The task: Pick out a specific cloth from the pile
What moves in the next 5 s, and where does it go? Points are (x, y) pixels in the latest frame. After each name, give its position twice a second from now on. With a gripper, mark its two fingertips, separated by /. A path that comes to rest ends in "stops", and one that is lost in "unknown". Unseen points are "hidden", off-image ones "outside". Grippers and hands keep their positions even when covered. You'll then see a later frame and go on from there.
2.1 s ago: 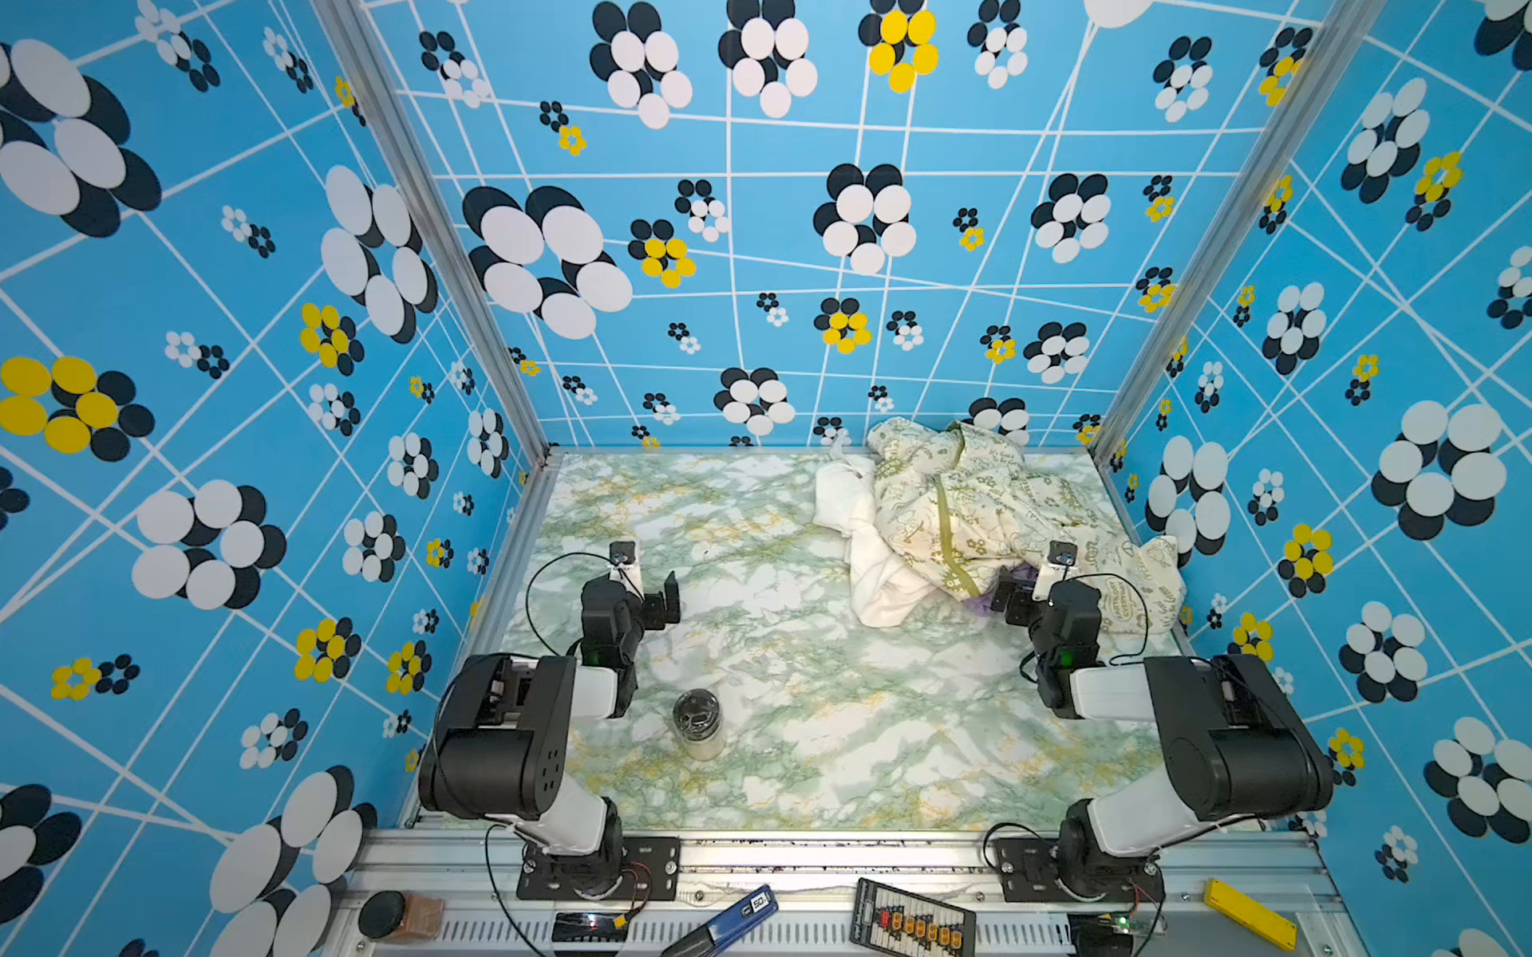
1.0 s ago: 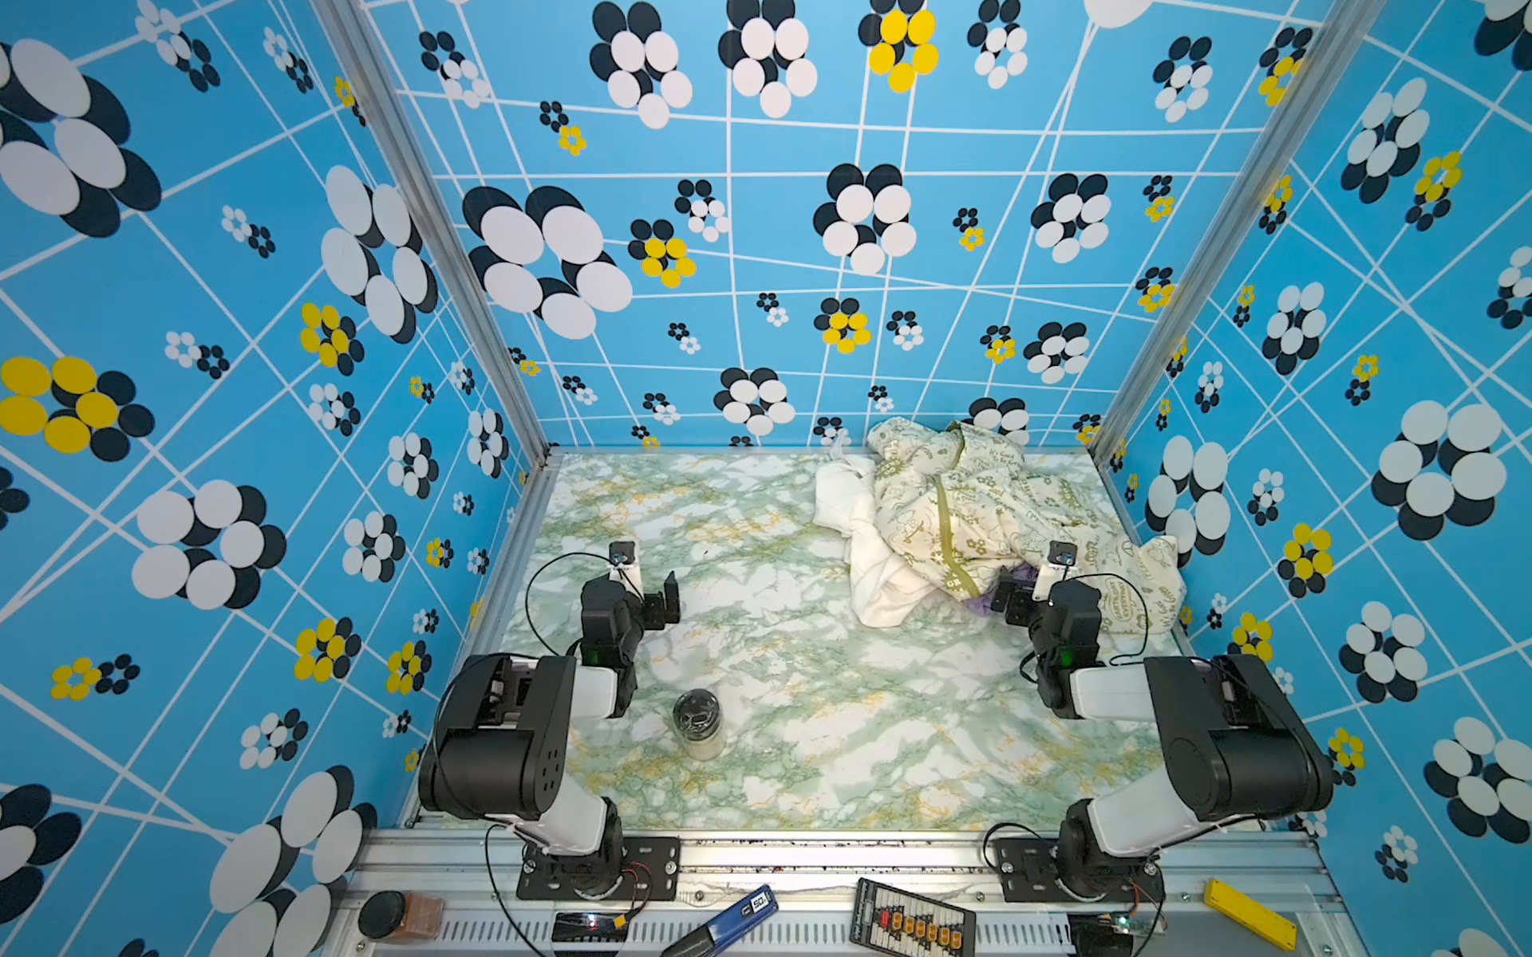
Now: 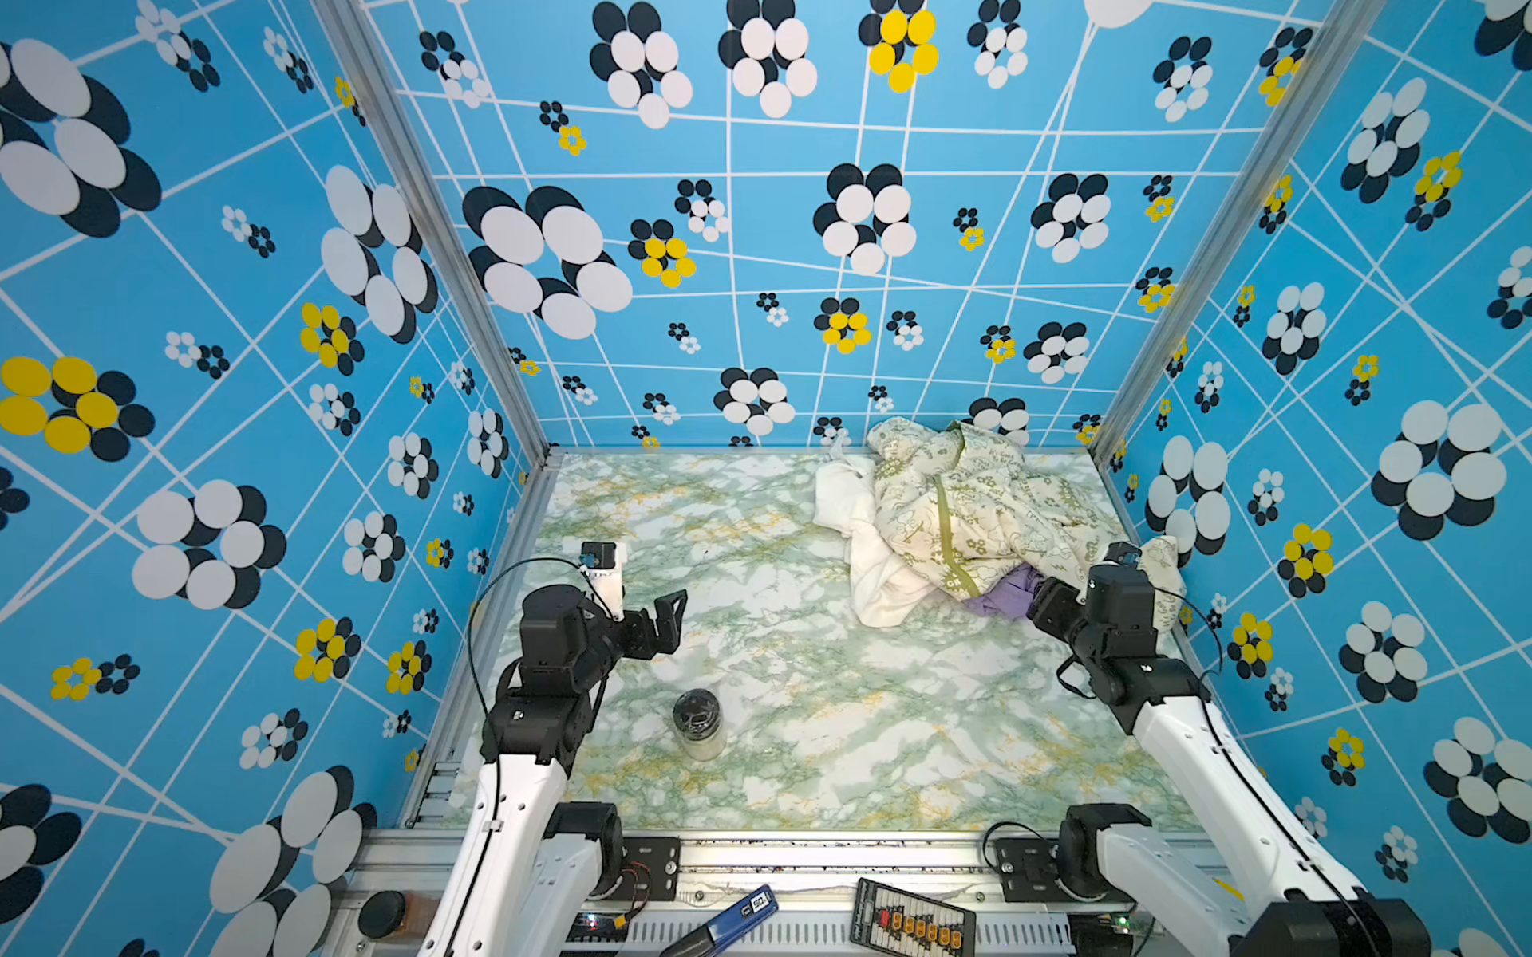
purple cloth: (1008, 577) (1008, 577) (1008, 577) (1009, 576) (1019, 571) (1028, 561) (1039, 549) (1052, 537) (1057, 523) (1037, 567) (1028, 580)
robot's left gripper: (628, 585)/(686, 592) (660, 590)/(713, 600) (671, 592)/(723, 603) (670, 590)/(723, 601) (668, 588)/(722, 598) (669, 586)/(722, 596) (669, 584)/(722, 595) (669, 584)/(722, 594) (670, 584)/(723, 594) (670, 580)/(723, 591) (680, 577)/(732, 591)
robot's right gripper: (1039, 586)/(1075, 605) (1022, 601)/(1054, 621) (1019, 582)/(1046, 601) (1027, 585)/(1027, 585) (1045, 555)/(1045, 556) (1057, 525)/(1057, 526) (1067, 494)/(1067, 495) (1086, 456)/(1086, 456) (1085, 424)/(1085, 424) (1019, 469)/(1019, 469) (1028, 485)/(1028, 485)

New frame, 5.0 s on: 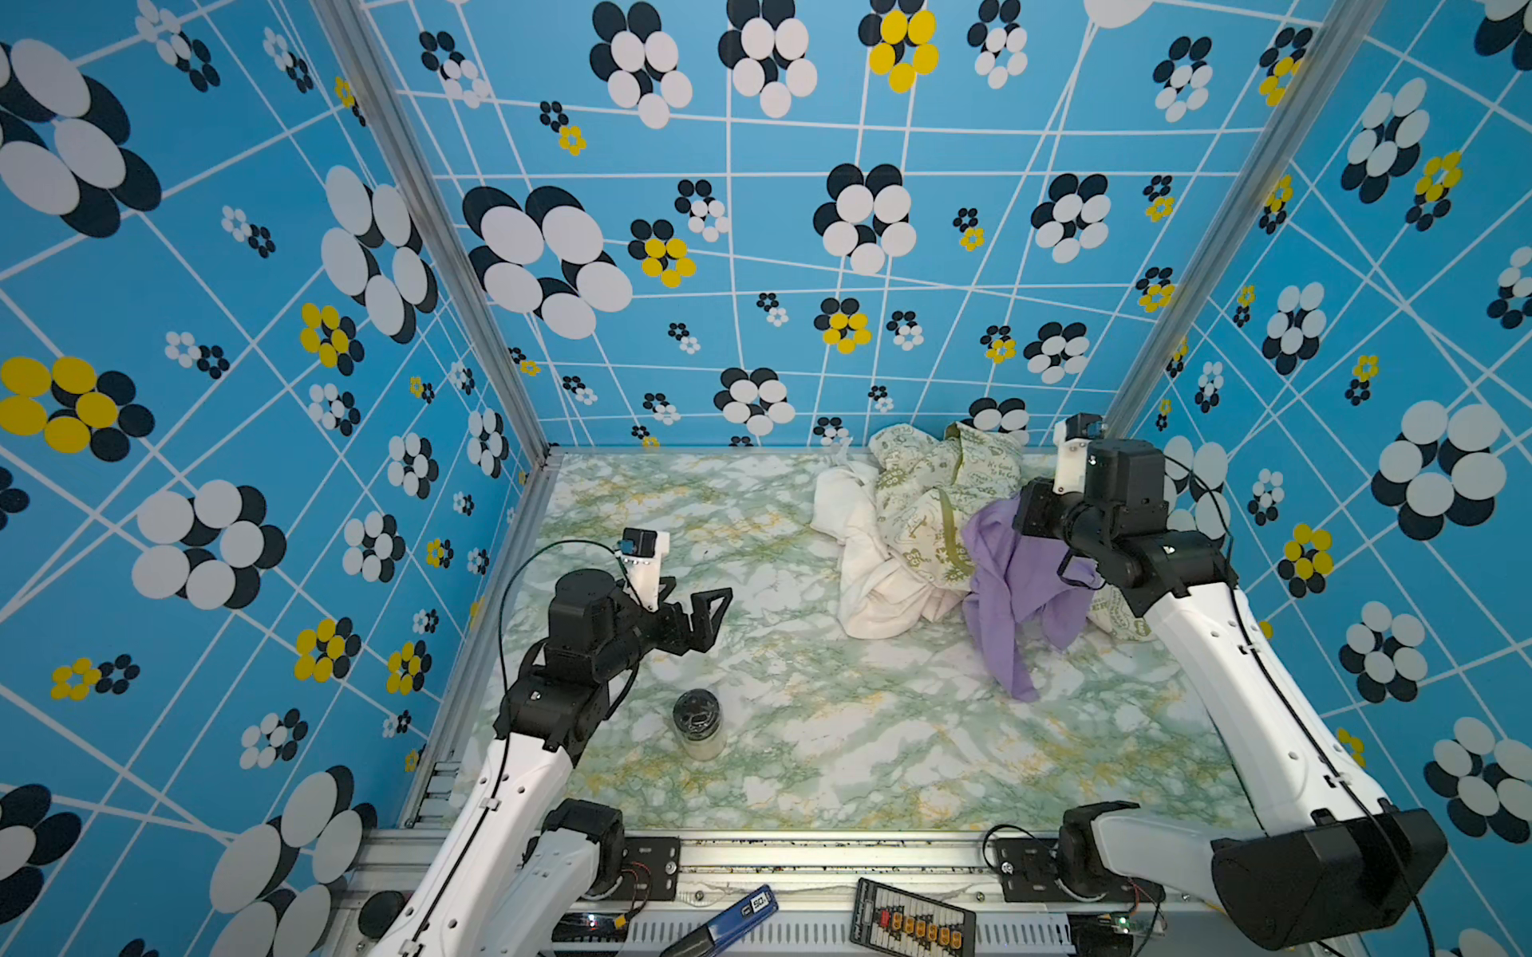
purple cloth: (1027, 586) (1049, 498) (987, 570) (918, 607) (895, 620) (895, 620) (895, 620) (895, 620) (893, 615) (885, 602) (879, 597)
robot's left gripper: (679, 577)/(732, 590) (679, 575)/(732, 590) (682, 576)/(734, 591) (687, 577)/(738, 594) (707, 573)/(760, 598) (714, 575)/(766, 601) (716, 576)/(768, 602) (716, 574)/(768, 600) (715, 575)/(767, 602) (747, 554)/(795, 590) (828, 543)/(864, 591)
robot's right gripper: (1025, 489)/(1025, 489) (1100, 389)/(1100, 389) (983, 443)/(984, 443) (887, 552)/(932, 531) (913, 556)/(965, 536) (945, 584)/(996, 578) (949, 614)/(994, 618) (911, 638)/(948, 643) (920, 631)/(920, 631) (919, 560)/(919, 560) (898, 551)/(898, 551)

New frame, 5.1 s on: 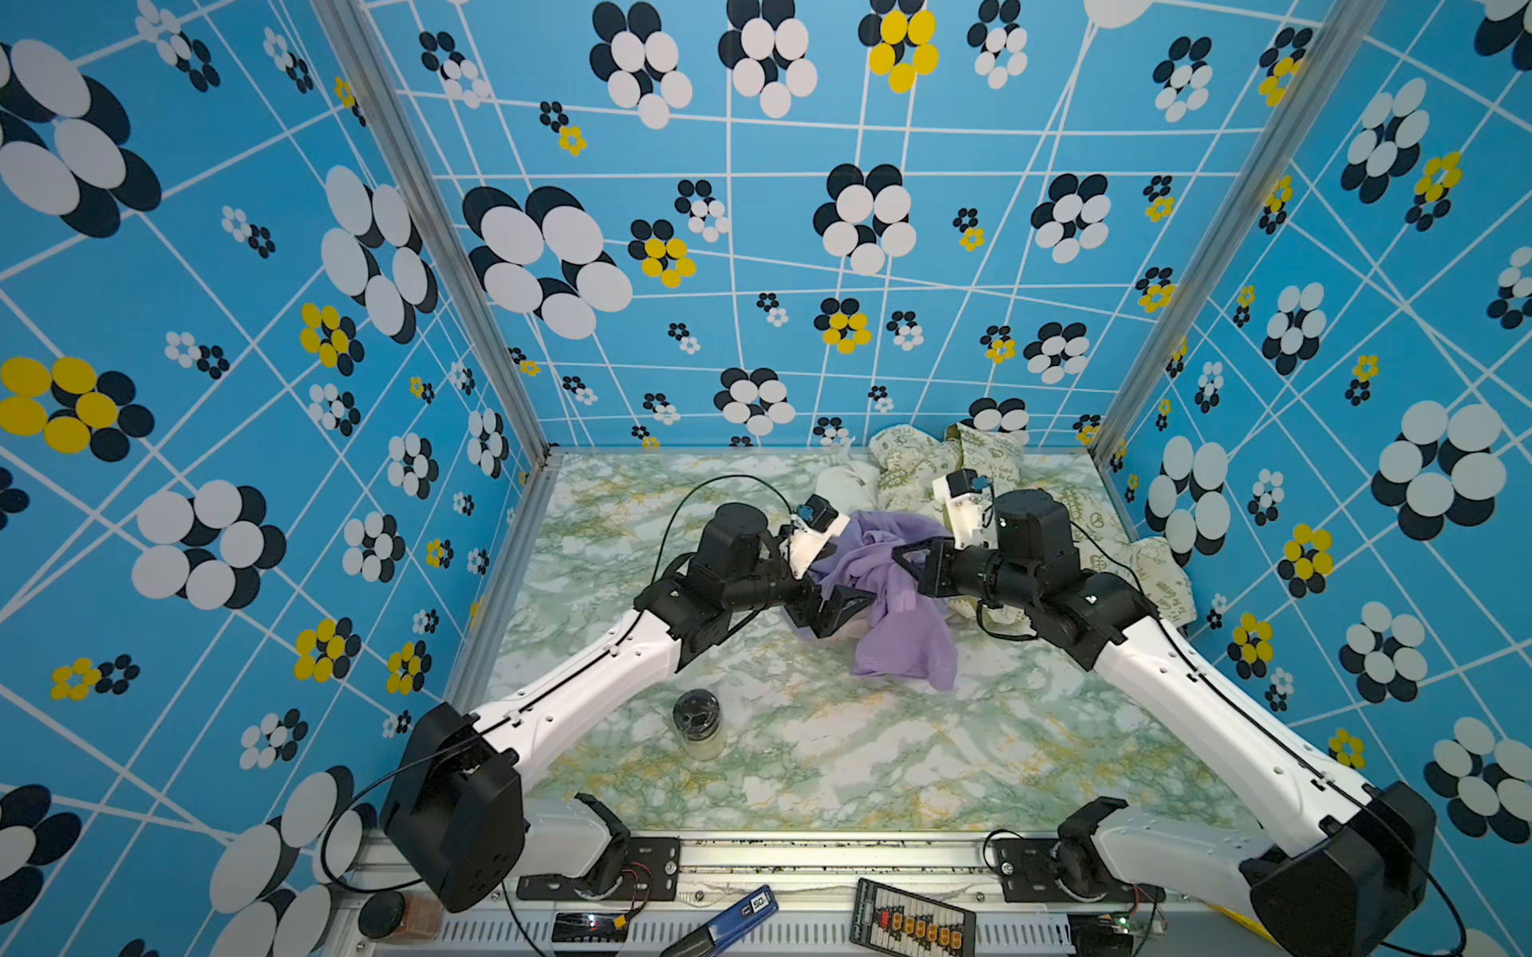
purple cloth: (878, 596) (875, 596) (874, 583) (845, 553) (774, 500) (698, 447) (657, 460) (662, 518) (660, 543) (658, 559) (658, 577)
robot's left gripper: (839, 547)/(874, 593) (885, 560)/(886, 561) (872, 522)/(873, 523) (814, 449)/(815, 450) (728, 366)/(730, 367) (649, 290)/(651, 291) (636, 371)/(638, 371) (629, 493)/(631, 493) (592, 556)/(611, 551) (541, 503)/(597, 484) (627, 548)/(669, 525)
robot's right gripper: (894, 550)/(894, 550) (886, 550)/(886, 550) (904, 544)/(930, 538) (912, 550)/(958, 540) (909, 557)/(963, 543) (910, 557)/(965, 541) (911, 558)/(966, 542) (912, 570)/(966, 555) (912, 580)/(966, 565) stops

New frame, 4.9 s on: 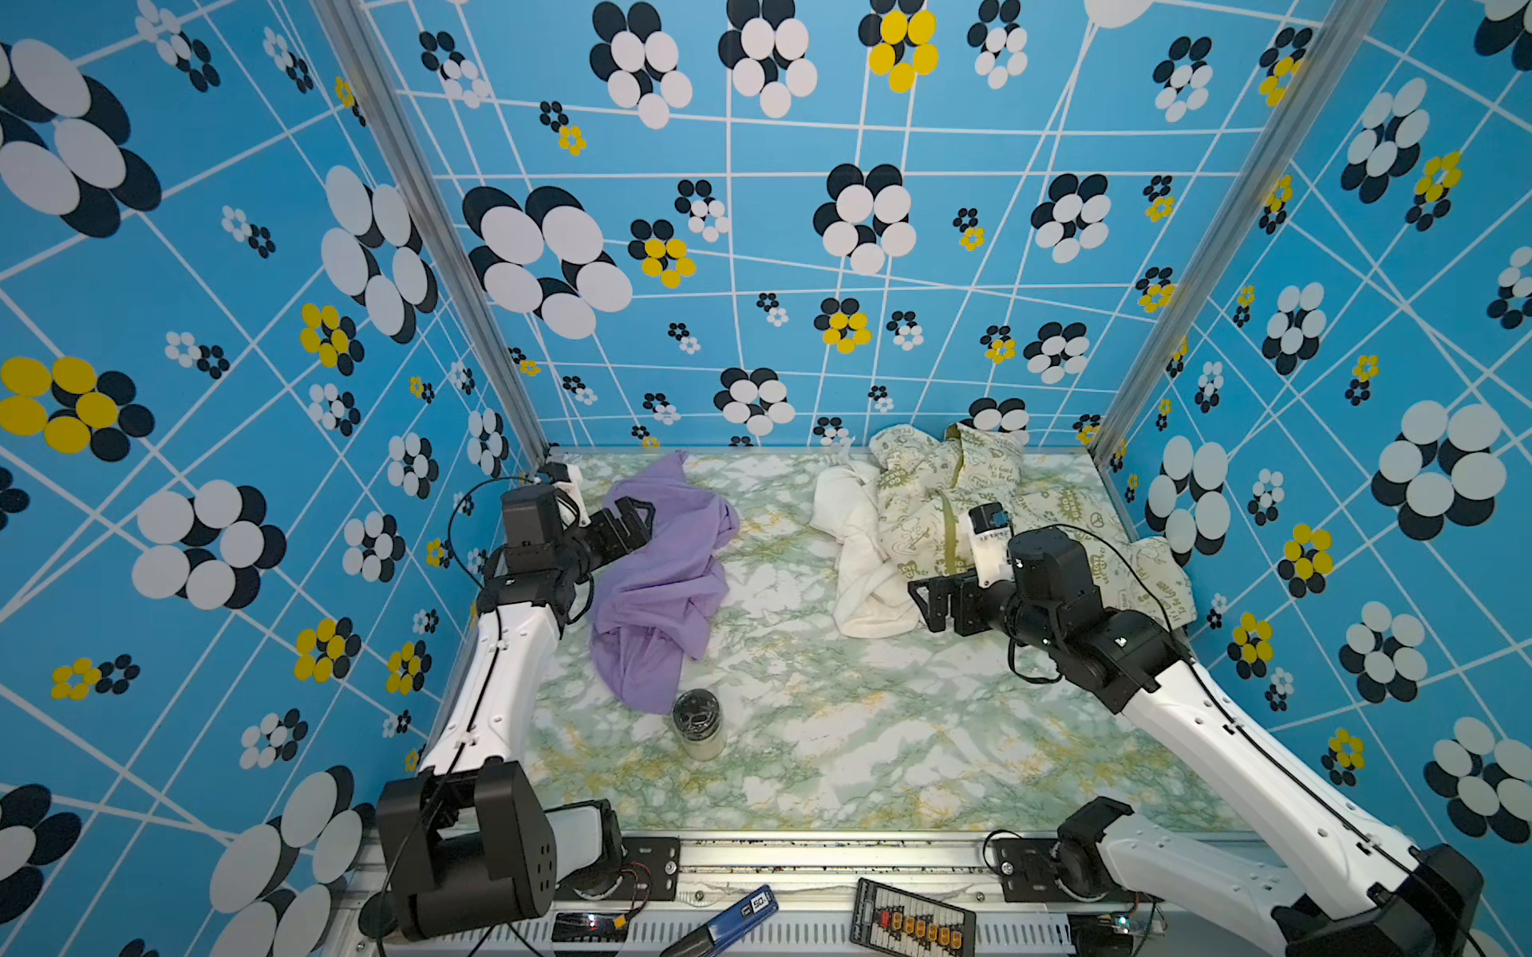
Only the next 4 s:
robot's left gripper: (606, 527)/(651, 506) (646, 587)/(684, 560) (630, 566)/(674, 544) (592, 544)/(651, 539) (585, 581)/(641, 573) (590, 575)/(645, 570) (606, 574)/(661, 574) stops
robot's right gripper: (910, 585)/(964, 572) (908, 591)/(963, 578) (909, 599)/(963, 586) (957, 590)/(1017, 589) (1002, 604)/(1063, 612) (998, 590)/(1058, 594) (990, 578)/(1048, 580) stops

